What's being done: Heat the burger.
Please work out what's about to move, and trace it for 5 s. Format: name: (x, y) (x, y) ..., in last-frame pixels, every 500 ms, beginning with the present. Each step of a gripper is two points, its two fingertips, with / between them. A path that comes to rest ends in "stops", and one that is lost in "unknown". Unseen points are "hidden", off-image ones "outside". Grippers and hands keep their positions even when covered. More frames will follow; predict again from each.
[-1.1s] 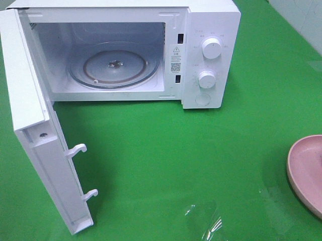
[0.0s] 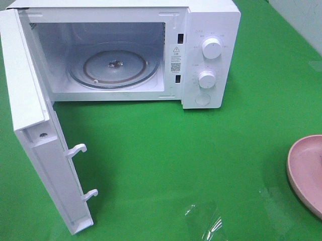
white microwave door: (42, 118) (42, 118) (42, 118) (42, 118) (42, 118) (42, 118) (42, 118) (42, 118) (68, 104) (90, 84) (99, 66)
black gripper: outside outside outside outside outside outside outside (33, 140)/(22, 115) (60, 129)/(49, 107) (101, 106)/(87, 88) (138, 80)/(120, 64)

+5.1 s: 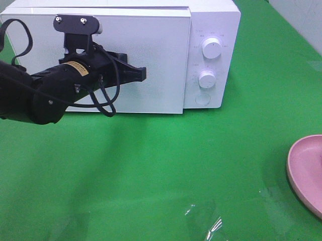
black gripper: (145, 74)/(127, 60) (150, 81)/(133, 72) (147, 75)/(131, 69) (149, 109)/(138, 91) (130, 151)/(126, 119) (62, 143)/(57, 104) outside outside outside outside outside

